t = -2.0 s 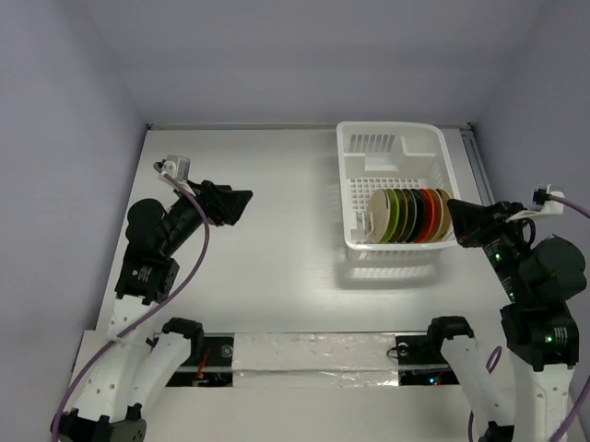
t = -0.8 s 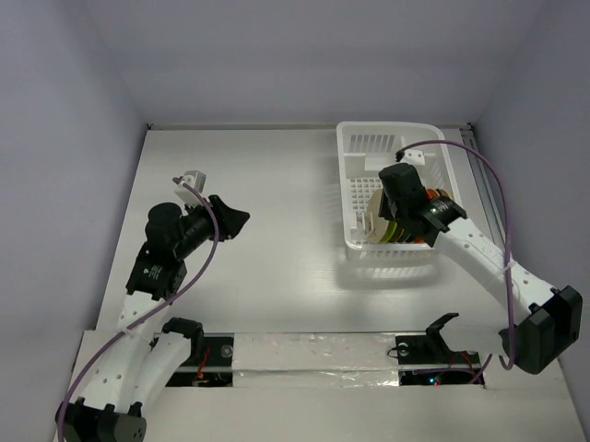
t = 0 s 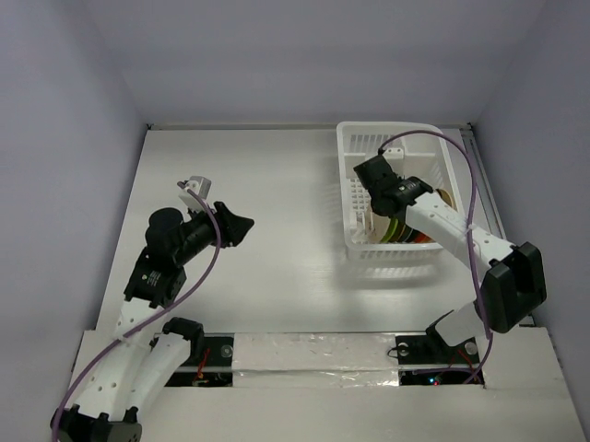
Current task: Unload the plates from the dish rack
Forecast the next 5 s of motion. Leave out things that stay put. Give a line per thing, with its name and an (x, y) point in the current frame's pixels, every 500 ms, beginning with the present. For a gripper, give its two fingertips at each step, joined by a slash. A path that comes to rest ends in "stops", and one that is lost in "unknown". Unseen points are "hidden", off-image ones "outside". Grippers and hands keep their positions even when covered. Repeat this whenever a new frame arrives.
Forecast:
cream plate with dark patch: (379, 215) (381, 209) (370, 187) (303, 174) (257, 223) (253, 231) stops
lime green plate: (387, 215) (387, 215) (387, 215) (387, 215) (387, 215) (387, 215) (387, 215) (387, 215) (387, 215) (391, 211) (388, 198)
left gripper: (254, 220)/(254, 224) (255, 222)/(255, 225) (255, 222)/(255, 226) (243, 219)/(243, 223) (237, 218)/(237, 222) stops
right gripper: (379, 206)/(383, 206) (379, 198)/(383, 198) (372, 182)/(375, 183) (324, 168)/(325, 172) (272, 213)/(274, 216) (271, 219)/(274, 227) (292, 208)/(294, 225) (379, 203)/(388, 203) (384, 211)/(393, 211) (389, 206)/(395, 205) (389, 193)/(392, 193)

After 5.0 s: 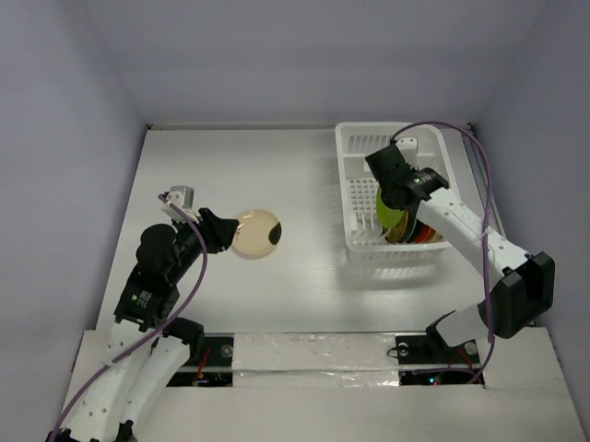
lime green plate: (390, 200) (352, 168) (257, 223) (255, 227) (254, 231) stops
yellow patterned plate with brown rim: (395, 215) (395, 215) (395, 215) (395, 215) (395, 215) (395, 215) (395, 215) (395, 215) (396, 213) (399, 206) (373, 180)
right gripper: (390, 194)/(394, 194) (372, 174)/(374, 179) (275, 216)/(278, 220) (271, 221)/(273, 225) (267, 224)/(272, 229) (329, 203)/(337, 207) (379, 201)/(389, 202) (392, 211)/(401, 210) (394, 206)/(398, 206) (395, 198)/(399, 198) (382, 183)/(384, 185)

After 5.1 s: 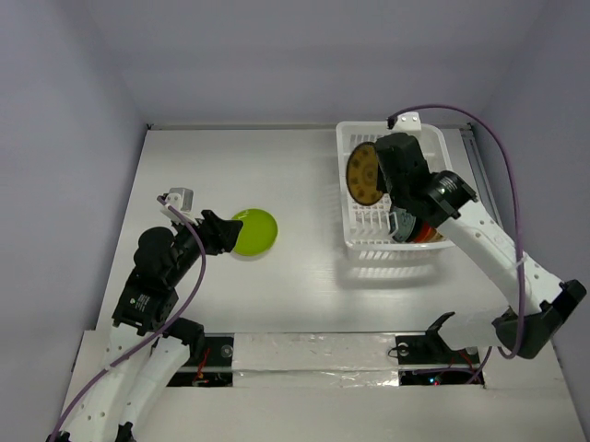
yellow patterned plate with brown rim: (366, 173) (261, 210) (250, 219) (254, 228) stops
blue patterned plate: (404, 215) (404, 215) (404, 215) (404, 215) (404, 215) (404, 215) (404, 215) (407, 215) (402, 201) (355, 175) (262, 221)
right gripper: (378, 180)/(381, 182) (280, 204)/(283, 208) (269, 213)/(273, 217) (270, 219)/(278, 224) (327, 209)/(335, 212) (401, 206)/(410, 206) (400, 209)/(409, 208) (404, 207)/(407, 207) (401, 194)/(405, 194) (370, 184)/(373, 188) (282, 213)/(284, 217)

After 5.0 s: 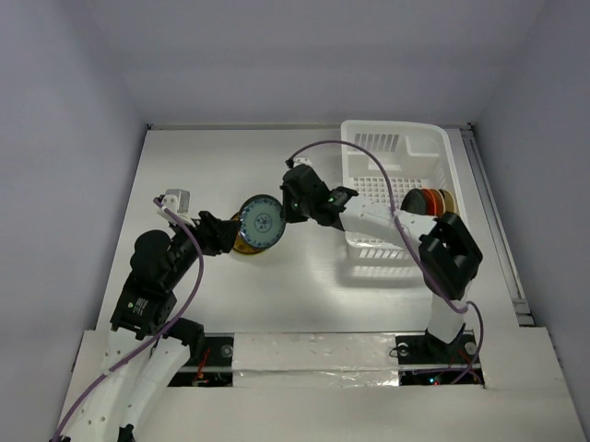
blue patterned plate: (262, 221) (255, 226) (252, 230) (252, 230) (252, 230) (252, 230) (252, 230) (252, 230) (252, 230) (252, 230) hidden
black plate: (414, 215) (414, 215) (414, 215) (414, 215) (414, 215) (414, 215) (414, 215) (415, 209) (417, 200) (347, 162) (252, 225)
right gripper: (281, 214)/(284, 217) (273, 220)/(276, 223) (275, 221)/(280, 226) (353, 212)/(362, 214) (408, 208)/(418, 208) (410, 208)/(419, 208) (410, 208)/(416, 208) (412, 203)/(416, 203) (414, 192)/(418, 192) (371, 170)/(374, 174) (273, 219)/(276, 223)

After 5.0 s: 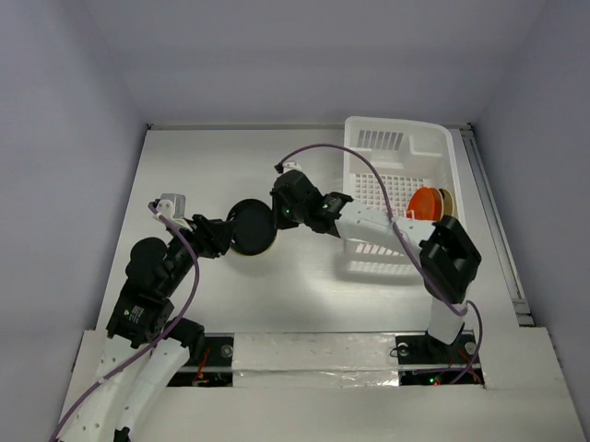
orange plate: (422, 214) (422, 214) (422, 214) (422, 214) (422, 214) (423, 212) (411, 202) (356, 173) (252, 223) (244, 222) (251, 227)
right gripper: (273, 219)/(276, 223) (291, 214)/(296, 217) (314, 207)/(321, 211) (370, 202)/(378, 205) (416, 210)/(425, 210) (420, 207)/(425, 207) (411, 198)/(414, 199) (370, 185)/(372, 189) (272, 217)/(275, 221) (264, 218)/(266, 222) (269, 222)/(276, 227)

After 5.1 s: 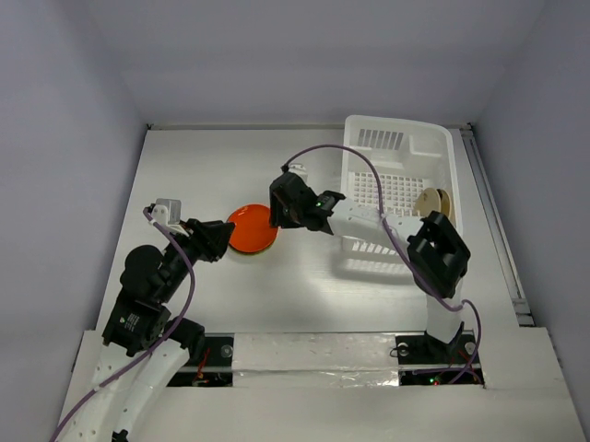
cream plate with small flowers: (428, 214) (428, 214) (428, 214) (428, 213) (428, 208) (420, 190) (324, 209) (253, 225) stops
right gripper: (270, 223)/(278, 227) (332, 217)/(340, 220) (397, 212)/(406, 213) (423, 210)/(431, 210) (424, 203)/(427, 203) (415, 187)/(419, 187) (333, 205)/(336, 207) (273, 218)/(277, 222) (309, 212)/(317, 217) (415, 193)/(423, 198) (431, 208)/(441, 210)

